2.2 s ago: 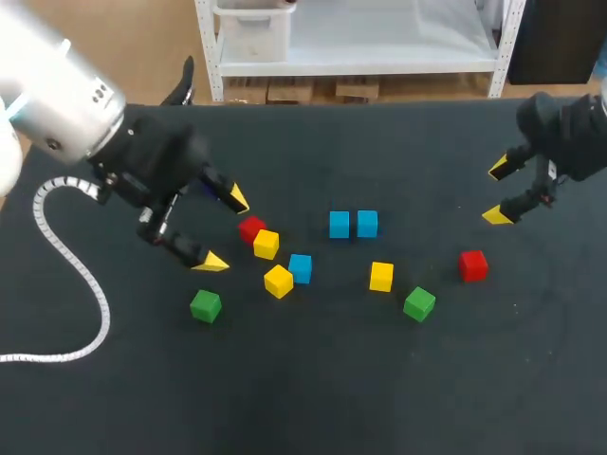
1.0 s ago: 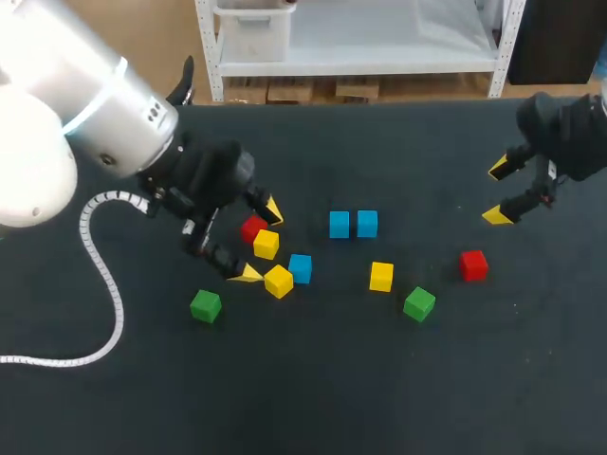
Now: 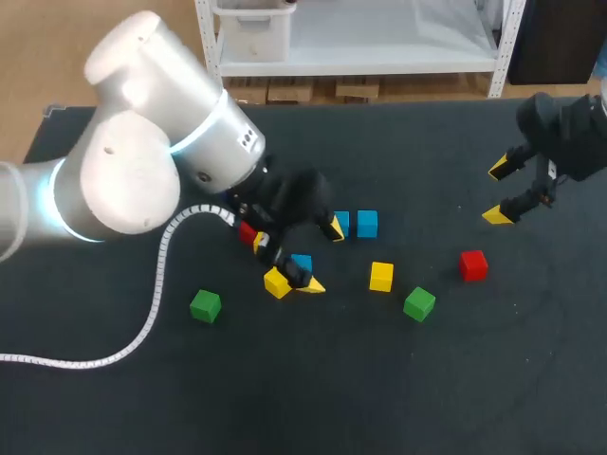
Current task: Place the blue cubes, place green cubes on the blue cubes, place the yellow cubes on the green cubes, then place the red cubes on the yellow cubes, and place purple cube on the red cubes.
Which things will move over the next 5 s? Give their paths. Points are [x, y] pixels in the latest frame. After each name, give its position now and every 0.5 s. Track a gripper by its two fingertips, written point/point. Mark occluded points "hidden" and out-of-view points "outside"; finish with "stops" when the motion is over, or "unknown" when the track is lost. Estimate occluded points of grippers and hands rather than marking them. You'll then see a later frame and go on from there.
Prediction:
blue cube: [300, 268] [300, 268] [300, 268] [300, 268] [300, 268] [302, 265] [306, 251] [308, 238] [309, 229] [309, 224] [310, 224]
yellow cube: [279, 282] [279, 282] [278, 281] [272, 280] [264, 279] stops
robot's left gripper: [337, 237]/[320, 285] [344, 243]/[327, 289] [331, 243]/[315, 288] [313, 238]/[299, 283] [305, 240]/[292, 285] [304, 256]/[299, 272] [307, 239]/[305, 254] [312, 228]/[312, 243] [309, 213]/[309, 227] stops

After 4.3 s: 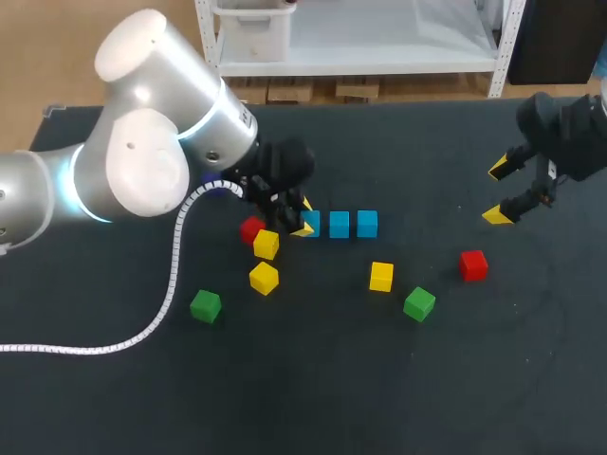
robot's left gripper: [309, 215]/[309, 230] [309, 216]/[309, 230] [309, 216]/[309, 229] [311, 204]/[310, 242] [294, 197]/[294, 238] [274, 206]/[271, 250] [251, 221]/[245, 269] [221, 262]/[212, 314] [196, 291]/[185, 345] [206, 274]/[187, 327] [215, 271]/[189, 320]

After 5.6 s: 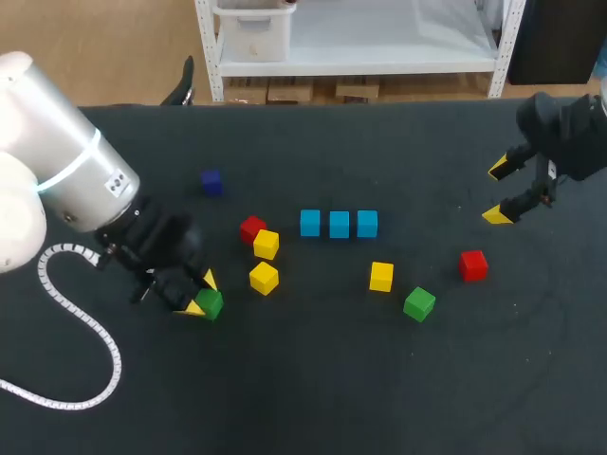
green cube: [208, 304] [218, 275] [249, 228] [276, 220] [303, 212] [320, 208] [322, 209] stops
robot's left gripper: [212, 290]/[201, 312] [219, 267]/[213, 284] [246, 221]/[244, 238] [290, 206]/[290, 222] [313, 200]/[313, 215] [319, 198]/[318, 212] [320, 201]/[319, 215] [322, 202]/[321, 216] [323, 202]/[322, 216] [323, 203]/[322, 219] [327, 187]/[323, 227]

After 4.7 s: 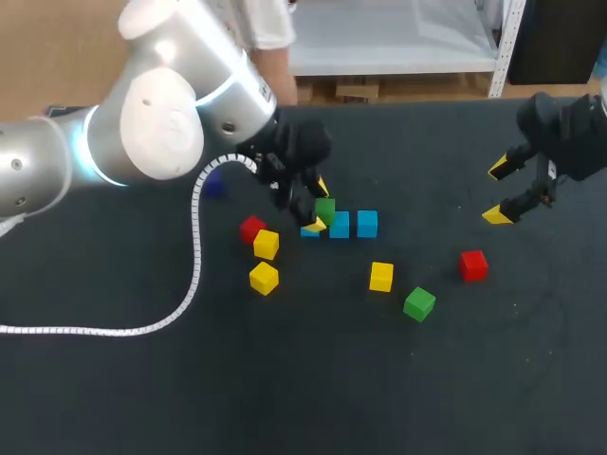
green cube: [419, 304] [419, 304] [419, 304] [419, 304] [419, 304] [419, 304] [419, 304] [419, 304] [419, 304] [419, 304] [424, 285]
robot's left gripper: [323, 198]/[321, 226] [309, 181]/[306, 219] [241, 193]/[235, 233] [193, 195]/[185, 237] [197, 190]/[187, 232] stops
robot's right gripper: [489, 217]/[494, 177] [489, 217]/[494, 177] [489, 217]/[494, 177] [489, 217]/[494, 177] [484, 227]/[481, 180] [492, 292]/[461, 239] [471, 317]/[421, 276] [456, 309]/[398, 283] [450, 305]/[400, 272] [450, 315]/[403, 278] [439, 311]/[410, 289]

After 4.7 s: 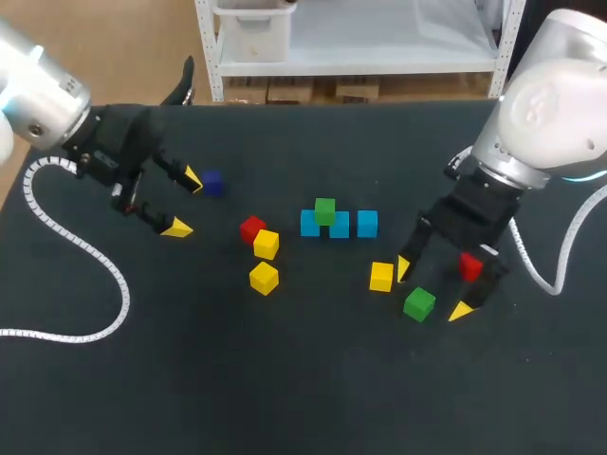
green cube: [419, 304] [427, 271] [434, 239] [440, 199] [407, 195] [374, 196] [359, 205] [356, 209] stops
robot's right gripper: [449, 318]/[402, 281] [432, 308]/[416, 296] [435, 263]/[424, 249] [449, 204]/[445, 188] [415, 201]/[415, 184] [382, 200]/[383, 185] [365, 208]/[366, 194] [361, 214]/[362, 199] stops

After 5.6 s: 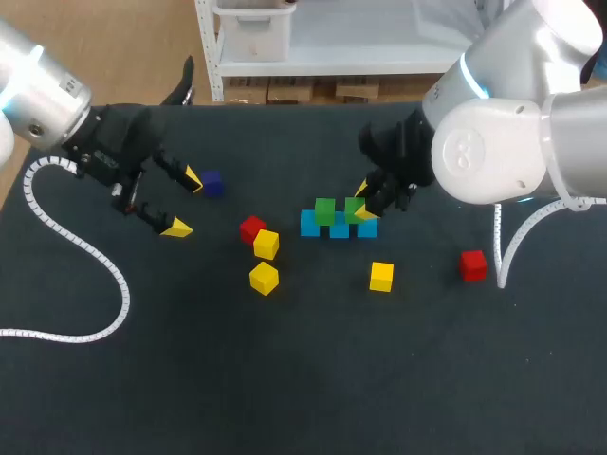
robot's left gripper: [197, 190]/[187, 231] [197, 190]/[187, 231] [197, 190]/[187, 231] [197, 190]/[187, 231] [197, 190]/[187, 231] [197, 190]/[187, 231] [197, 190]/[187, 231] [197, 190]/[187, 231] [197, 190]/[187, 231] [202, 195]/[190, 237] [246, 235]/[221, 282]
robot's right gripper: [361, 215]/[361, 200] [362, 215]/[362, 201] [361, 220]/[362, 196] [364, 211]/[368, 170] [409, 203]/[415, 164] [449, 213]/[455, 175] [477, 224]/[481, 185] [522, 221]/[518, 181] [541, 212]/[534, 172] [561, 208]/[549, 166] [561, 208]/[549, 166]

